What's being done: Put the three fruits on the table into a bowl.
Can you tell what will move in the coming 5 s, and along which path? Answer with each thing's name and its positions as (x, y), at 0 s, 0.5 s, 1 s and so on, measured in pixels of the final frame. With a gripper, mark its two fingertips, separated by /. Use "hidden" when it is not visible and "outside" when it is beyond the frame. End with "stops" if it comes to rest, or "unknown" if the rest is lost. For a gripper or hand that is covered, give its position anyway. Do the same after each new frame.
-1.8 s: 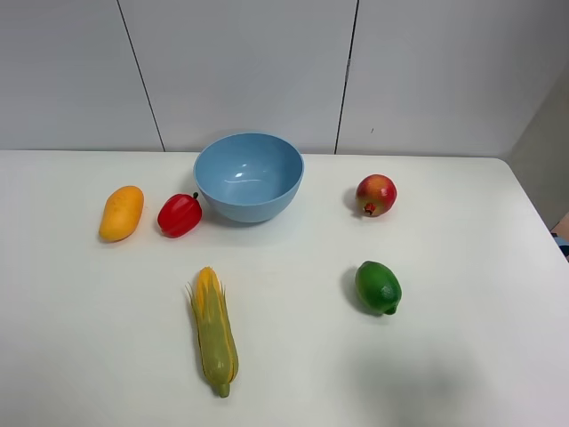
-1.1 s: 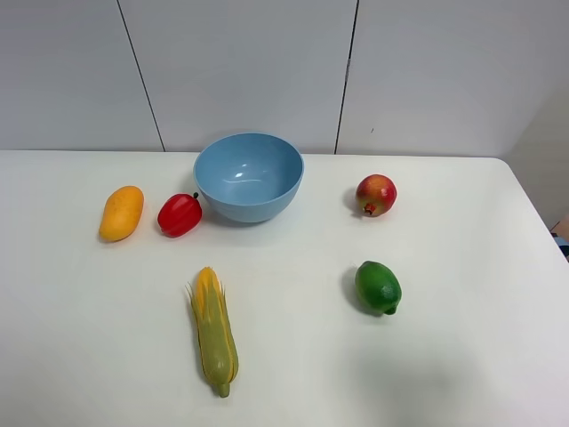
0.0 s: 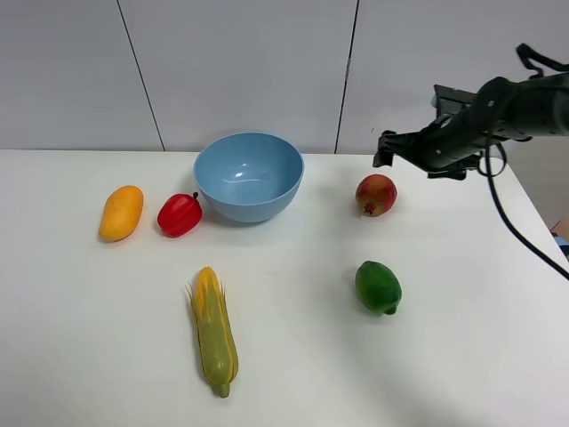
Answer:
red pomegranate: (376, 195) (374, 192) (371, 188) (369, 185) (279, 93) (268, 129) (258, 165) (250, 185) stops
green lime: (378, 287) (378, 287) (378, 287) (378, 287) (378, 287) (378, 287) (378, 287) (378, 287) (378, 287) (378, 287) (365, 245)
right gripper: (378, 163)/(387, 138) (369, 170)/(377, 147) (359, 177)/(368, 157) (350, 184)/(359, 166) (262, 101)/(261, 72) (262, 71)/(275, 50) (262, 40)/(290, 28) (333, 166)/(336, 139) (369, 274)/(356, 240) (359, 300)/(350, 271) (341, 255)/(338, 228)

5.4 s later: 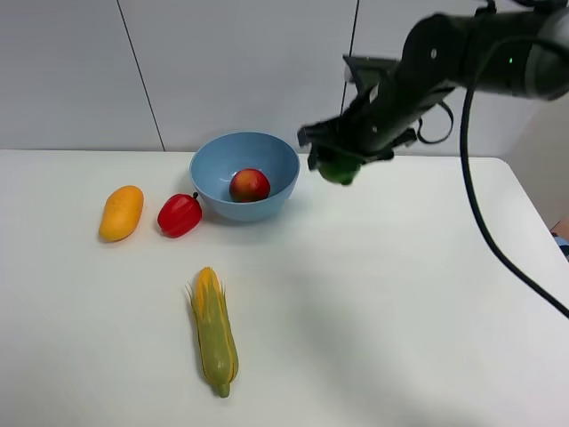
red pomegranate: (250, 187) (241, 187) (234, 188) stops
green lime: (339, 160) (300, 172) (271, 181) stops
right gripper: (313, 165)/(319, 141) (274, 156)/(275, 129) (249, 109)/(249, 73) outside outside outside outside outside outside outside outside

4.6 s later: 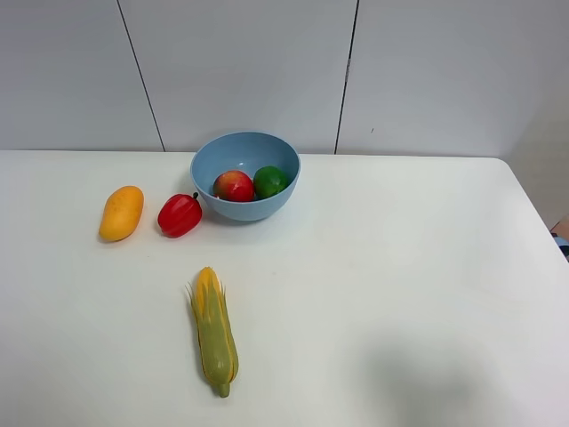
yellow-orange mango: (121, 213) (121, 213) (121, 213) (121, 213) (118, 213) (122, 174) (153, 133) (196, 144) (240, 156) (237, 160) (236, 160)
left gripper: outside outside (74, 186)/(72, 151) (110, 203)/(110, 176) (128, 213)/(128, 191) (135, 176)/(132, 153) (168, 133)/(164, 106) (216, 133)/(215, 105) (265, 133)/(266, 104) outside outside

